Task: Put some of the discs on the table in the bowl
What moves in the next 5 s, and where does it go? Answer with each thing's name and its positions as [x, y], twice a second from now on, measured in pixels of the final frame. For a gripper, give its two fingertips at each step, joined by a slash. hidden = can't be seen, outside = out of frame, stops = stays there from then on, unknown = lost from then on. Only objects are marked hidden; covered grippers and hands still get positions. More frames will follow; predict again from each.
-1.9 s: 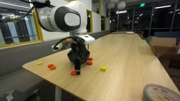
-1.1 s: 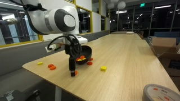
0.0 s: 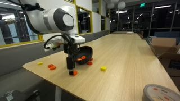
orange disc: [74, 73] [74, 73] [74, 73] [74, 73] [74, 73] [74, 73] [74, 73] [74, 73] [74, 74] [76, 70] [80, 62]
gripper: [72, 75]/[73, 68] [73, 73]/[75, 66] [74, 73]/[76, 66] [74, 72]/[77, 65] [73, 72]/[76, 65] [69, 75]/[73, 68] [71, 76]/[75, 68] [72, 76]/[76, 69] [73, 76]/[75, 72] [75, 74]/[76, 70] [82, 64]/[82, 61]

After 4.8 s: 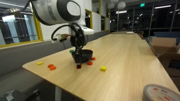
orange disc: [79, 66] [81, 56] [83, 45] [83, 45] hidden hidden hidden hidden hidden hidden hidden
gripper: [79, 68]/[80, 65] [83, 56]/[82, 54] [84, 46]/[83, 44] [85, 47]/[82, 45] [85, 46]/[80, 44] [83, 47]/[75, 46] [84, 48]/[75, 48] [86, 48]/[77, 49] [88, 52]/[79, 53] [90, 53]/[81, 53] [89, 53]/[81, 53]

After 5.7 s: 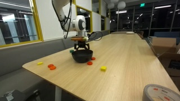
gripper: [86, 54]/[78, 54] [86, 55]/[81, 54] [87, 53]/[83, 54] [86, 45]/[83, 46] [83, 43]/[80, 45] [80, 46]/[75, 47] [85, 41]/[77, 43] [77, 21]/[68, 26] outside/[46, 6] outside/[37, 0] outside/[34, 3]

